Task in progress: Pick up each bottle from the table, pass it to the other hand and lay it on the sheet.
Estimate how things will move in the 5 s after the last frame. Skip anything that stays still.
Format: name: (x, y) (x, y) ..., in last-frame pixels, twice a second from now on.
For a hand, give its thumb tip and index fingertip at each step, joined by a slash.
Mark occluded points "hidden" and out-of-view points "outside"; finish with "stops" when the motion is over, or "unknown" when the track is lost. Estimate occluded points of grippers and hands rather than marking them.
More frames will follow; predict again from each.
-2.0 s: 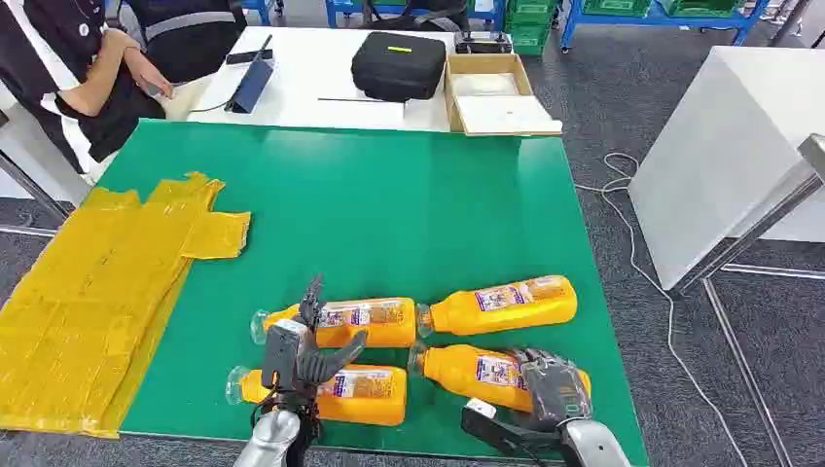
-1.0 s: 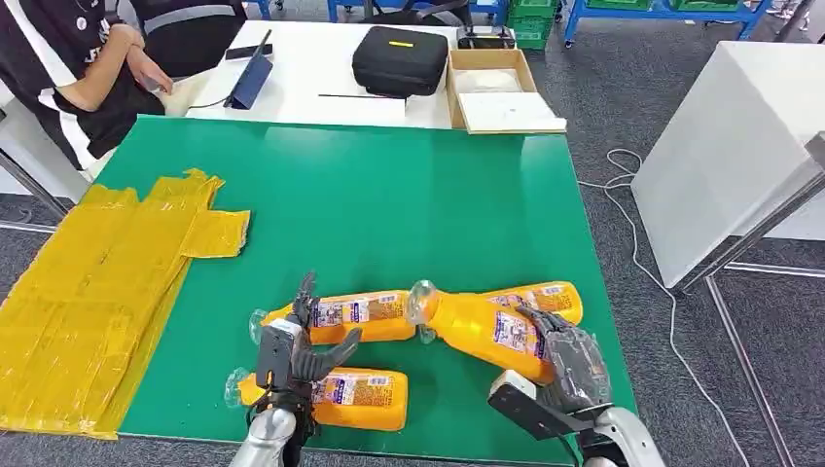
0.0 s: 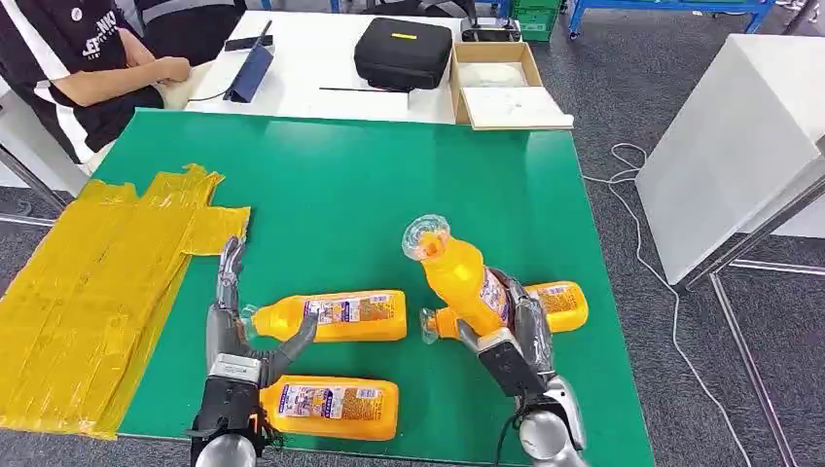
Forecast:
orange juice bottle: (468, 284) (455, 276) (428, 245) (409, 240) (384, 249) (360, 258) (347, 264) (345, 267) (358, 267) (370, 267) (380, 266)
left robot hand: (312, 317)/(233, 240) (340, 329)/(271, 236) (411, 333)/(374, 230) (415, 328)/(373, 232) (409, 314)/(369, 223) (402, 301)/(366, 214) (397, 297)/(361, 215) (394, 295)/(356, 217) (399, 280)/(358, 195) (403, 264)/(359, 173) (411, 254)/(365, 158)
right robot hand: (462, 325)/(494, 271) (449, 316)/(478, 263) (419, 281)/(456, 231) (391, 273)/(438, 226) (378, 286)/(415, 234) (366, 298)/(392, 243) (358, 305)/(379, 250) (354, 307)/(376, 255) (356, 307)/(388, 259) (359, 307)/(400, 263) (363, 305)/(410, 263)

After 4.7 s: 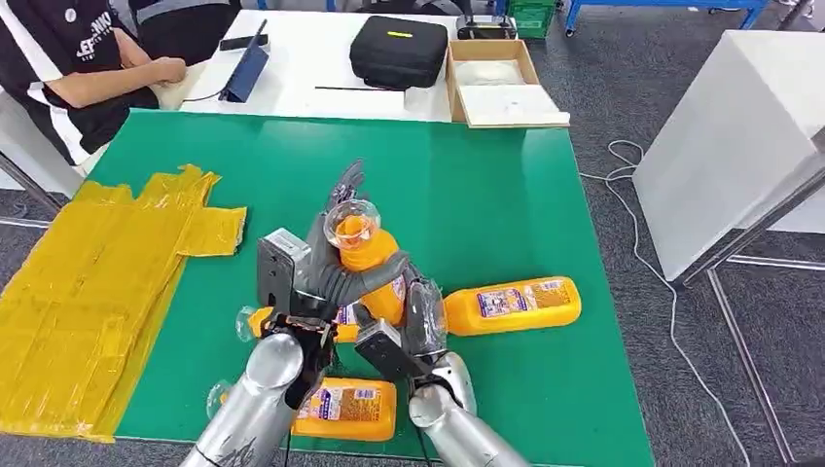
orange juice bottle: (375, 267) (384, 265) (391, 261) (394, 258) (397, 258) (401, 246) (404, 223) (394, 221) (382, 224) (369, 227) (288, 241)
left robot hand: (405, 258)/(360, 164) (414, 251)/(369, 153) (423, 244)/(377, 141) (429, 242)/(382, 135) (436, 245)/(389, 139) (441, 251)/(396, 151) (436, 252)/(392, 175) (429, 249)/(390, 183) (422, 246)/(390, 186) (415, 243)/(389, 188) (335, 249)/(299, 201)
right robot hand: (360, 307)/(405, 264) (364, 303)/(413, 262) (368, 299)/(420, 259) (371, 295)/(425, 256) (375, 294)/(428, 257) (384, 286)/(435, 243) (387, 263)/(439, 217) (381, 262)/(430, 213) (372, 268)/(417, 215) (363, 273)/(405, 217) (391, 283)/(452, 218)

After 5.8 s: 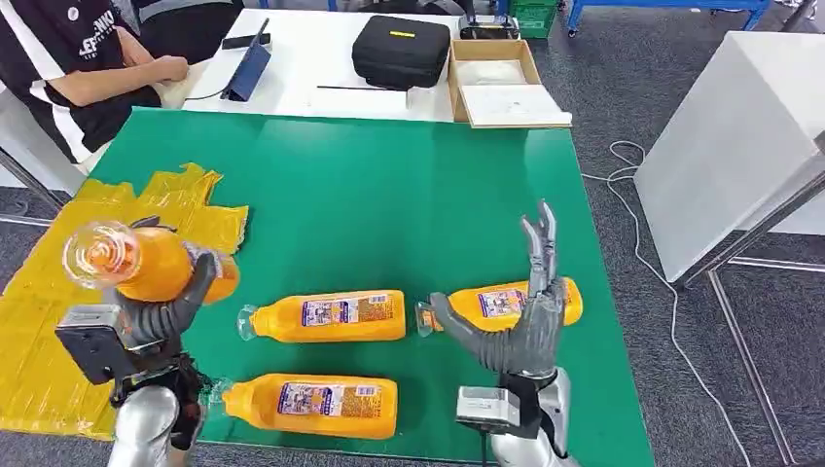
orange juice bottle: (160, 264) (90, 320) (119, 346) (111, 329) (107, 332) (106, 339) stops
left robot hand: (208, 259)/(155, 221) (129, 323)/(121, 276) (152, 355)/(157, 310) (143, 356)/(131, 299) (136, 361)/(119, 298) (152, 359)/(132, 295) (183, 349)/(154, 288) (224, 338)/(183, 279) (273, 326)/(217, 269) (297, 319)/(230, 255) (316, 312)/(238, 240)
right robot hand: (436, 299)/(527, 221) (507, 315)/(598, 255) (525, 342)/(607, 285) (529, 353)/(611, 294) (531, 358)/(612, 299) (540, 344)/(614, 283) (556, 319)/(619, 256) (555, 312)/(605, 243) (544, 315)/(579, 241) (523, 319)/(541, 245) (501, 322)/(501, 252)

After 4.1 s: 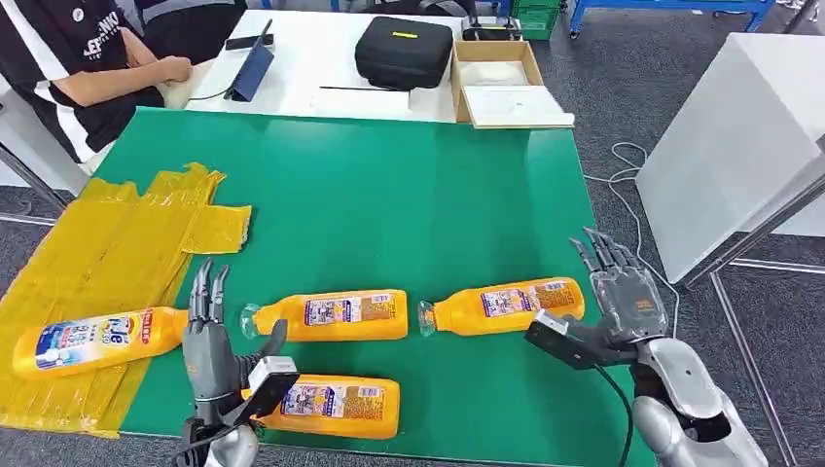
orange juice bottle: (504, 307) (502, 302) (500, 297) (500, 292) (496, 281) (496, 277) (505, 290) (513, 297) (503, 294) (486, 276) (474, 247)
left robot hand: (282, 324)/(224, 267) (301, 317)/(232, 252) (320, 311)/(240, 237) (298, 313)/(212, 242) (287, 312)/(197, 243) (284, 312)/(195, 244) (284, 313)/(195, 245) (287, 311)/(198, 241) (286, 312)/(196, 243) (282, 314)/(191, 246) (292, 312)/(207, 239)
right robot hand: (541, 316)/(574, 240) (519, 319)/(533, 246) (496, 323)/(492, 253) (496, 315)/(488, 255) (505, 299)/(495, 236) (516, 292)/(501, 227) (528, 302)/(514, 249) (539, 313)/(528, 261) (529, 312)/(520, 263) (513, 297)/(506, 248) (501, 276)/(504, 221)

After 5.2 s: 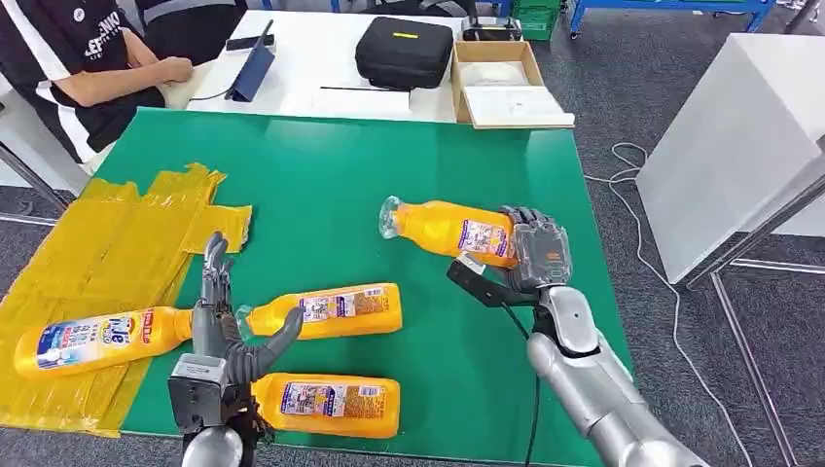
orange juice bottle: (469, 235) (461, 220) (451, 207) (439, 199) (438, 188) (450, 214) (454, 235) (422, 239) (394, 243) (379, 243) (365, 244)
left robot hand: (299, 311)/(219, 235) (337, 313)/(269, 224) (379, 316)/(324, 213) (428, 312)/(386, 196) (441, 281)/(402, 166) (452, 299)/(418, 184) (440, 279)/(406, 174) (433, 278)/(398, 177) (426, 277)/(390, 179) (419, 275)/(379, 177) (411, 272)/(367, 175)
right robot hand: (496, 267)/(503, 209) (460, 253)/(494, 203) (428, 241)/(484, 199) (410, 235)/(473, 206) (404, 222)/(470, 200) (415, 249)/(480, 231) (420, 266)/(486, 246) (411, 273)/(459, 241) (401, 279)/(434, 237) (388, 278)/(419, 234) (375, 277)/(404, 231)

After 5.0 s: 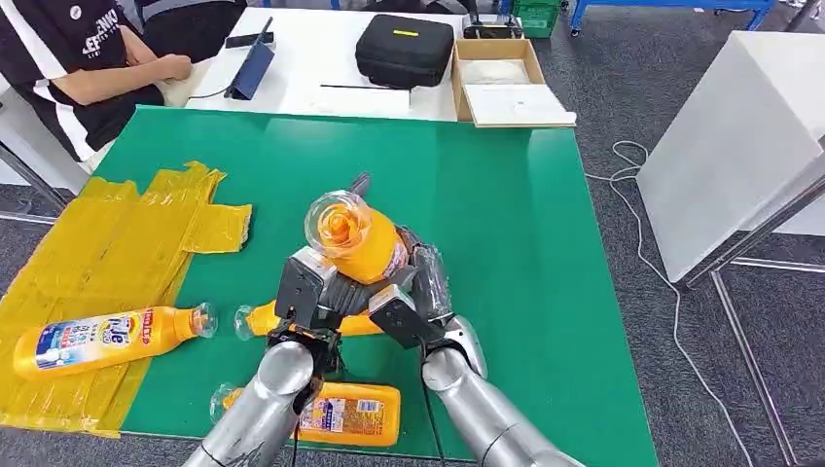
orange juice bottle: (108, 341) (108, 341) (108, 341) (108, 341) (108, 341) (108, 341) (106, 341) (103, 347) (100, 354) (98, 359) (95, 362)
orange juice bottle: (365, 244) (363, 244) (361, 244) (361, 245) (344, 243) (308, 251) (188, 274) (90, 289) (67, 286) (60, 278) (54, 272)
left robot hand: (411, 272)/(367, 175) (409, 271)/(370, 191) (408, 270)/(373, 207) (409, 271)/(380, 213) (390, 263)/(364, 211) (330, 272)/(311, 215) (206, 289)/(202, 240) (112, 301)/(113, 258) (90, 308)/(84, 259) (86, 316)/(71, 255) (83, 323)/(61, 253)
right robot hand: (375, 277)/(404, 231) (373, 277)/(401, 232) (370, 277)/(399, 232) (369, 280)/(401, 232) (372, 299)/(418, 219) (410, 301)/(472, 216) (463, 321)/(532, 243) (491, 354)/(558, 281) (494, 368)/(558, 296) (492, 369)/(555, 297) (490, 370)/(552, 298)
human hand on the left: (181, 55)/(191, 66) (181, 55)/(191, 66) (181, 55)/(191, 66) (181, 55)/(191, 66) (181, 55)/(191, 66) (181, 55)/(191, 66) (177, 55)/(188, 66) (178, 55)/(188, 66) (180, 62)/(188, 74) (183, 72)/(185, 86) (184, 80)/(183, 97)

